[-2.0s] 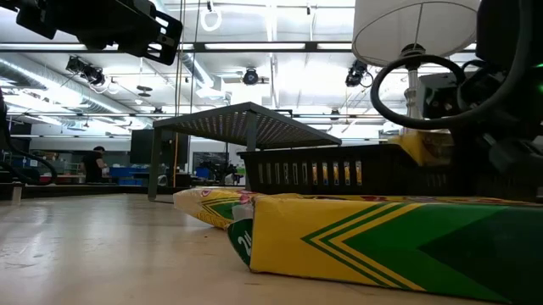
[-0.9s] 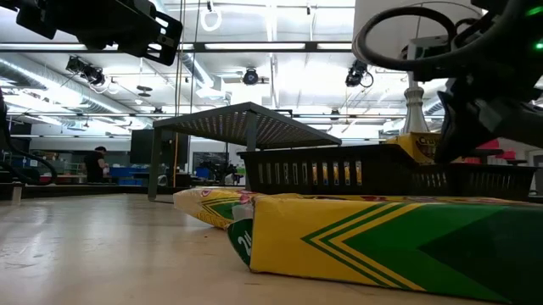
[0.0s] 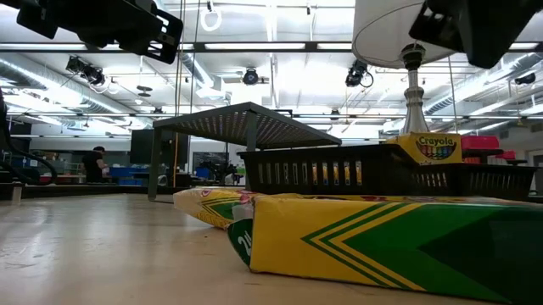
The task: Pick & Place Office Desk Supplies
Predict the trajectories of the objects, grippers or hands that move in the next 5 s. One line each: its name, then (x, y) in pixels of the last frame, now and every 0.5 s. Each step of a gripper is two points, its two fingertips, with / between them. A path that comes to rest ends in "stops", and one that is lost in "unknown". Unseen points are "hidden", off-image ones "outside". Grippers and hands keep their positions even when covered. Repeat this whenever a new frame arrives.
yellow and green 24-crayon box: (411, 244) (411, 244) (411, 244) (431, 245) (480, 246) (529, 247) (539, 247) (539, 247) (539, 247) (539, 247) (538, 233)
black basket with blue and orange supplies: (327, 188) (327, 188) (327, 188) (328, 188) (333, 189) (338, 190) stops
robot's right gripper: outside/(483, 61) outside/(470, 157) outside/(463, 150) (507, 225)/(461, 203) outside outside outside outside/(504, 177) outside/(466, 176) outside/(482, 220) (526, 224)/(521, 224)

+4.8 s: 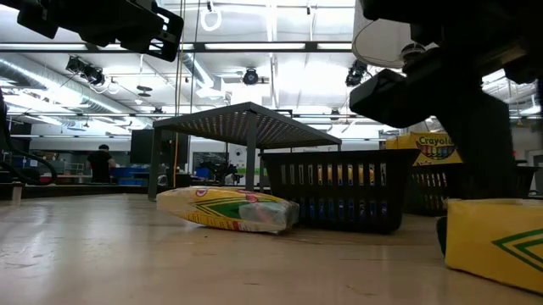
yellow and green 24-crayon box: (540, 247) (536, 211) (533, 174) (518, 114) (463, 102) (433, 108) (413, 117) (410, 108) (442, 117) (461, 130) (450, 138)
black basket with crayon boxes: (458, 191) (458, 191) (458, 191) (458, 191) (458, 191) (458, 191) (458, 191) (458, 191) (458, 191) (454, 191) (443, 191)
robot's right gripper: outside/(503, 221) (527, 201)/(526, 201) outside (518, 63)/(518, 63) (448, 56)/(448, 56) (415, 68)/(415, 68) (396, 81)/(396, 81) (388, 71)/(388, 71) (422, 79)/(422, 79) (431, 112)/(431, 112) (421, 113)/(421, 113)

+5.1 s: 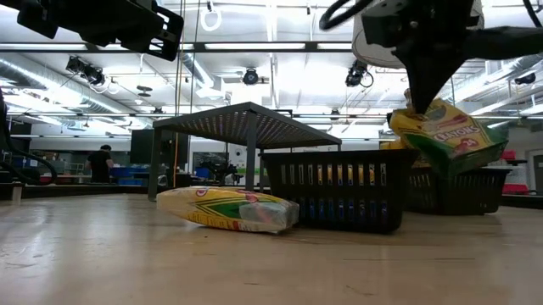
yellow and green 24-crayon box: (446, 137) (415, 117) (414, 131) (413, 145) (412, 159) (414, 166) (416, 173) stops
crumpled taped crayon box: (229, 209) (229, 209) (229, 209) (229, 209) (229, 209) (229, 209) (229, 209) (229, 209) (229, 209) (230, 209) (219, 171)
black basket with blue and orange supplies: (339, 190) (339, 190) (339, 190) (339, 190) (339, 190) (339, 190) (339, 190) (339, 190) (339, 190) (350, 190) (369, 190)
black basket with crayon boxes: (440, 191) (440, 191) (437, 191) (434, 191) (431, 191) stops
robot's left gripper: (160, 26)/(138, 17) (159, 23)/(137, 14) (155, 20)/(132, 11) (156, 21)/(133, 12) (156, 21)/(134, 12) (156, 22)/(134, 12) (156, 22)/(134, 12) (155, 20)/(132, 11) (160, 6)/outside stops
robot's right gripper: (420, 110)/(420, 110) (402, 89)/(402, 89) (425, 120)/(425, 120) (417, 117)/(417, 117) (406, 127)/(406, 127) (417, 137)/(413, 131) (370, 90)/(364, 86) (269, 56)/(263, 74) (212, 130)/(211, 140) (216, 218)/(214, 210) (203, 204)/(203, 202)

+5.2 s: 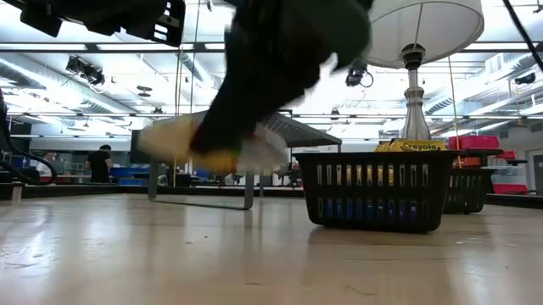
crumpled taped crayon box: (212, 146) (259, 2) (345, 48) (402, 103) (404, 159) (404, 164) stops
robot's left gripper: (163, 4)/outside outside outside outside outside outside outside outside outside outside (168, 5)/outside
robot's right gripper: (197, 148)/(198, 147) outside (339, 1)/(338, 7) (386, 99)/(387, 100) (396, 154)/(397, 154) (390, 157)/(395, 157) (361, 98)/(359, 99) (354, 22)/(347, 42) outside/(383, 20) outside/(388, 3) outside/(383, 15)

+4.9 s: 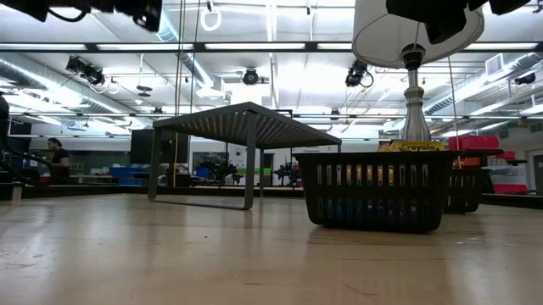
yellow and green 24-crayon box: (414, 173) (414, 173) (414, 173) (414, 173) (413, 173) (407, 171) (407, 124) (371, 81) (328, 65) (295, 82) (290, 87)
crumpled taped crayon box: (404, 167) (404, 167) (404, 167) (404, 167) (403, 167) (398, 166) (397, 120) (363, 77) (322, 61) (289, 78) (285, 83)
yellow Crayola box: (409, 171) (409, 171) (409, 171) (409, 171) (407, 171) (400, 169) (390, 124) (354, 83) (311, 68) (277, 82) (272, 87)
black basket with crayon boxes: (426, 191) (426, 191) (426, 191) (426, 191) (424, 191) (419, 187) (403, 141) (364, 99) (320, 82) (287, 98) (284, 101)
robot's left gripper: outside (164, 38)/(156, 31) (166, 61)/(159, 55) (166, 70)/(158, 65) (165, 75)/(157, 70) stops
robot's right gripper: outside/(386, 5) outside (439, 103)/(426, 109) (460, 131)/(442, 134) (465, 186)/(442, 182) (445, 191)/(444, 190) (431, 146)/(431, 146) (393, 72)/(393, 72) (343, 80)/(343, 79) (314, 105)/(314, 105) (313, 107)/(313, 107)

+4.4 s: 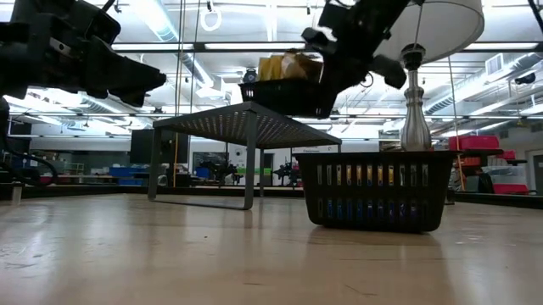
yellow and green 24-crayon box: (296, 81) (291, 86) (286, 90) (281, 95) (281, 95) (280, 95) (281, 96) (284, 96) stops
crumpled taped crayon box: (290, 77) (286, 82) (282, 87) (277, 91) stops
yellow Crayola box: (277, 81) (273, 86) (269, 92) (265, 97) stops
black basket with crayon boxes: (288, 97) (285, 101) (281, 104) (278, 108) stops
robot's left gripper: (166, 78)/(158, 73) (166, 76)/(158, 71) (165, 75)/(157, 69) (165, 75)/(157, 69) (164, 76)/(156, 70) (165, 71)/(157, 65) (165, 70)/(157, 64) (165, 70)/(157, 65) (178, 61)/(173, 55) (209, 64)/(204, 59) (244, 103)/(244, 100)
robot's right gripper: (316, 102)/(316, 102) (313, 107)/(312, 106) (315, 108)/(310, 103) (312, 103)/(304, 93) (302, 84)/(296, 74) (259, 87)/(259, 87) (250, 104)/(250, 104) (264, 106)/(264, 106) (268, 65)/(268, 65) outside (400, 34)/(398, 35)

